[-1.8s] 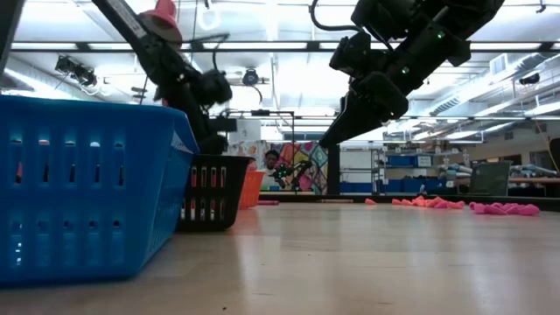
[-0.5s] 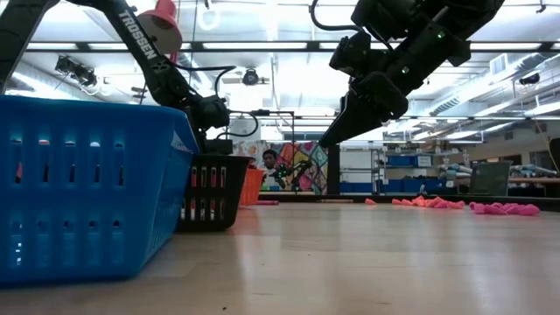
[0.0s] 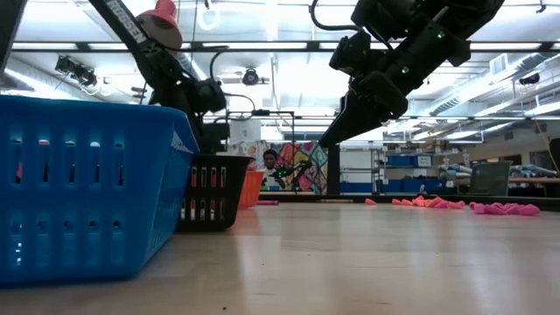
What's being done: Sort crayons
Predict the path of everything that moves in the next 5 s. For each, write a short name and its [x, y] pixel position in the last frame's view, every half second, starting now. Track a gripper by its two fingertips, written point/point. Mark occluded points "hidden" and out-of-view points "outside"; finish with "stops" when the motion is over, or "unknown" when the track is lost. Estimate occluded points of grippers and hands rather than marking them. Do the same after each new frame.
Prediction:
pink crayon: [263, 203] [263, 203] [263, 203] [263, 203] [263, 203] [263, 203] [263, 203] [263, 203] [263, 203] [256, 182] [246, 146]
robot's left gripper: [213, 187]/[214, 187] [218, 140]/[218, 138] [185, 141]/[184, 138] [160, 175]/[158, 173] [215, 141]/[214, 139] [240, 154]/[243, 154] [264, 178]/[266, 180] [268, 199]/[270, 200] [267, 206]/[268, 206] [271, 201]/[271, 201] [277, 163]/[277, 162]
robot's right gripper: [322, 145]/[321, 144] [322, 145]/[321, 144] [322, 144]/[321, 144] [321, 143]/[320, 143] [320, 142]/[319, 141] [318, 140]/[317, 140] [327, 150]/[326, 148] [327, 150]/[326, 148] [327, 150]/[326, 148] [328, 151]/[327, 149] [339, 161]/[337, 157]

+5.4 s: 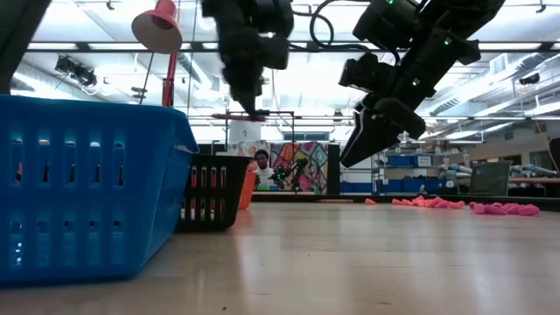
orange plastic basket: [217, 189] [217, 189] [217, 189] [217, 189] [217, 189] [217, 187] [217, 184] [216, 176] [227, 185] stops
robot's left gripper: [255, 121]/[255, 120] [199, 155]/[198, 154] [194, 172]/[190, 170] [211, 143]/[210, 145] [210, 165]/[210, 167] [206, 186]/[205, 188] [205, 204]/[204, 206] [205, 204]/[205, 205] [204, 204]/[204, 204] [202, 195]/[202, 195] [213, 170]/[213, 170]
robot's right gripper: [344, 165]/[342, 161] [339, 160]/[337, 157] [335, 155]/[333, 153] [341, 161]/[339, 157] [391, 162]/[390, 155] [382, 154]/[381, 149] [375, 152]/[374, 147] [375, 152]/[374, 147] [375, 152]/[374, 147] stops

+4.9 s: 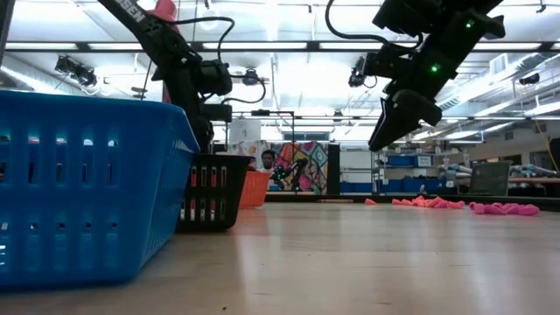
blue plastic basket: [79, 189] [79, 189] [82, 189] [86, 189] [89, 189] [91, 158] [92, 128] [101, 133] [114, 163] [124, 187] [124, 187]
robot's left gripper: [210, 171]/[210, 171] [222, 176]/[223, 177] [224, 190]/[225, 192] [220, 198]/[220, 199] [225, 190]/[225, 190] [229, 194]/[228, 196] [226, 200]/[225, 202] [225, 201]/[225, 201] [226, 194]/[226, 194] [223, 166]/[223, 166] [223, 150]/[224, 149]
robot's right gripper: [373, 150]/[372, 146] [360, 143]/[359, 140] [356, 141]/[355, 138] [357, 142]/[356, 139] [357, 142]/[356, 139] [357, 142]/[356, 139] [356, 141]/[355, 138] [356, 141]/[355, 138] [355, 140]/[354, 138] [355, 140]/[355, 138] [360, 142]/[358, 139]

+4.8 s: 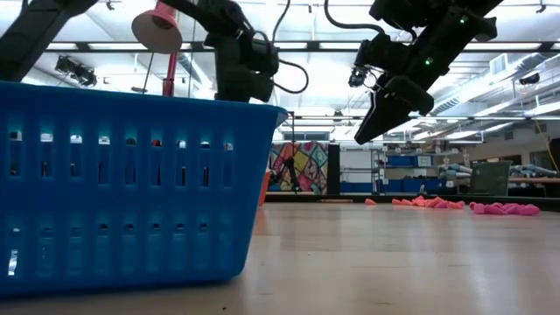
robot's left gripper: [235, 141]/[235, 140] [207, 179]/[207, 178] [214, 174]/[213, 173] [213, 166]/[213, 167] [204, 177]/[202, 181] [208, 194]/[207, 196] [219, 193]/[218, 195] [219, 199]/[218, 200] [224, 186]/[223, 188] [221, 201]/[220, 202] [214, 206]/[214, 206]
robot's right gripper: [359, 143]/[358, 140] [359, 139]/[357, 136] [356, 137]/[355, 134] [356, 135]/[354, 133] [347, 129]/[346, 127] [341, 128]/[341, 126] stops

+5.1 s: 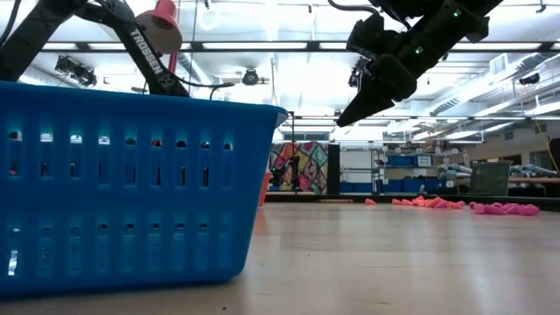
robot's left gripper: [214, 205]/[213, 206] [218, 166]/[218, 166] [216, 130]/[216, 130] [216, 178]/[215, 179] [227, 193]/[222, 193] [233, 205]/[226, 207] [229, 207]/[227, 207] [227, 202]/[226, 203] [232, 185]/[231, 186] [223, 156]/[223, 156] [216, 159]/[215, 159]

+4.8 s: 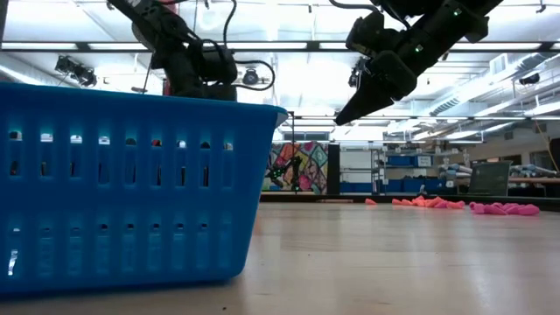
tan crayon: [337, 201] [337, 201] [337, 201] [337, 201] [337, 201] [337, 201] [337, 201] [338, 201] [332, 202] [321, 202] [315, 200]
robot's left gripper: [214, 160]/[214, 160] [210, 169]/[209, 168] [218, 170]/[215, 168] [255, 150]/[252, 150] [256, 149]/[253, 149] [259, 146]/[257, 146] [262, 141]/[262, 141] [262, 142]/[262, 142] stops
robot's right gripper: [337, 123]/[337, 123] [337, 123]/[337, 123] [350, 144]/[350, 140] [327, 165]/[331, 164] [329, 188]/[333, 187] [337, 191]/[336, 188] [335, 201]/[334, 197] [344, 204]/[343, 201] [339, 196]/[338, 193] [312, 185]/[316, 185] [311, 205]/[316, 204]

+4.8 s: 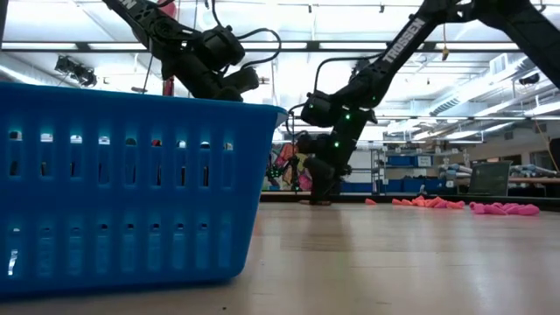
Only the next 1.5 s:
tan crayon: [315, 202] [315, 197] [315, 192] [315, 188]
robot's left gripper: [260, 144]/[260, 144] [259, 146]/[258, 145] [260, 146]/[258, 145] [274, 149]/[272, 148]
robot's right gripper: [311, 202]/[315, 200] [315, 206]/[318, 205] [314, 204]/[315, 204] [310, 177]/[310, 178]

